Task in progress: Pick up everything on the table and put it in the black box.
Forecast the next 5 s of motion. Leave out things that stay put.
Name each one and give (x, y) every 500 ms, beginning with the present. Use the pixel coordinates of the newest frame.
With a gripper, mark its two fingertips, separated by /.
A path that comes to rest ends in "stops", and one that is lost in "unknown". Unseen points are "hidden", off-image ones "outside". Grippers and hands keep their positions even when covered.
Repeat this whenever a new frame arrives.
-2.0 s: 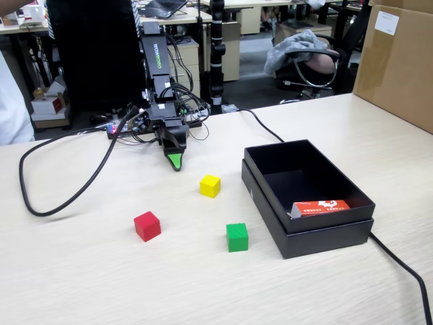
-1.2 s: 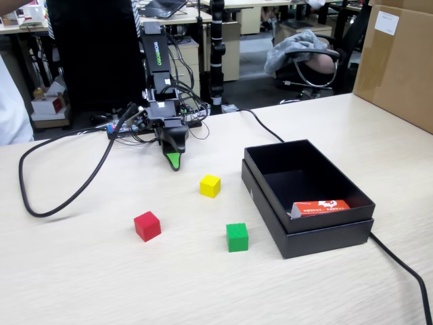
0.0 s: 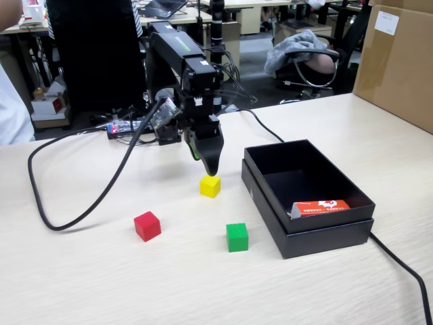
yellow cube: (210, 186) (210, 186) (210, 186) (213, 170) (235, 169) (261, 173) (288, 177) (294, 177) stops
robot gripper: (197, 159)/(212, 175) (202, 173)/(219, 192) (205, 184)/(216, 198) (206, 170)/(215, 181) (223, 152)/(237, 156) (244, 134)/(265, 129) (266, 115)/(293, 101) (189, 136)/(200, 138) (146, 181)/(147, 197) (145, 214)/(149, 236) (146, 221)/(151, 241)

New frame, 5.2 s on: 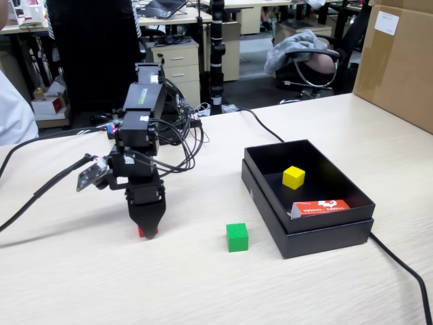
red cube: (147, 223) (200, 165) (247, 127) (271, 174) (275, 184) stops
green cube: (237, 238) (237, 238) (237, 238) (237, 238) (237, 238) (237, 238) (237, 238) (237, 238) (237, 238) (233, 223) (243, 175)
robot gripper: (146, 221)/(150, 238) (196, 167)/(209, 176) (240, 131)/(260, 135) (265, 172)/(282, 181) (267, 172)/(296, 177) (233, 150)/(258, 144) (224, 192)/(245, 195) (225, 218)/(245, 229) (225, 229)/(243, 244) (223, 222)/(236, 235) (233, 182)/(246, 189)

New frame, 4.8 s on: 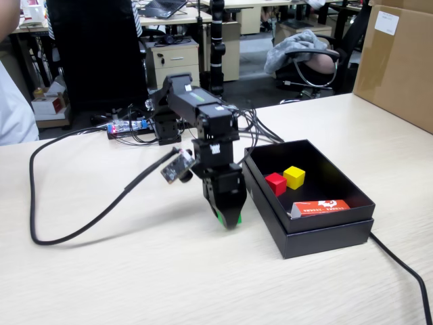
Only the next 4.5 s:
green cube: (229, 213) (262, 119) (288, 161) (289, 164) stops
robot gripper: (221, 217)/(231, 228) (251, 131)/(270, 129) (279, 165)/(297, 167) (266, 143)/(290, 138) (253, 120)/(283, 109) (186, 142)/(189, 123) (180, 162)/(183, 142) (176, 171)/(180, 150) stops

